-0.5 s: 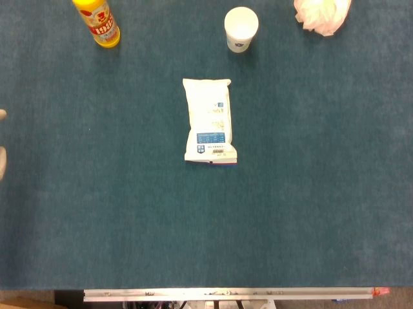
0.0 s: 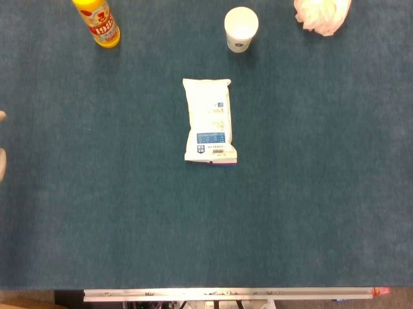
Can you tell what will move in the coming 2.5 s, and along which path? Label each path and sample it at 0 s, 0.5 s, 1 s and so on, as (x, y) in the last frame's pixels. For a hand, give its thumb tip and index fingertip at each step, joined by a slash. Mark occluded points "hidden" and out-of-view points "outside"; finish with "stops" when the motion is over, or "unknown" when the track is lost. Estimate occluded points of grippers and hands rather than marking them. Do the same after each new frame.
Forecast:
right robot hand: outside (367, 169)/(365, 111) (295, 184)/(257, 162) (291, 194)/(251, 173) (287, 203)/(245, 183) (285, 209)/(241, 189)

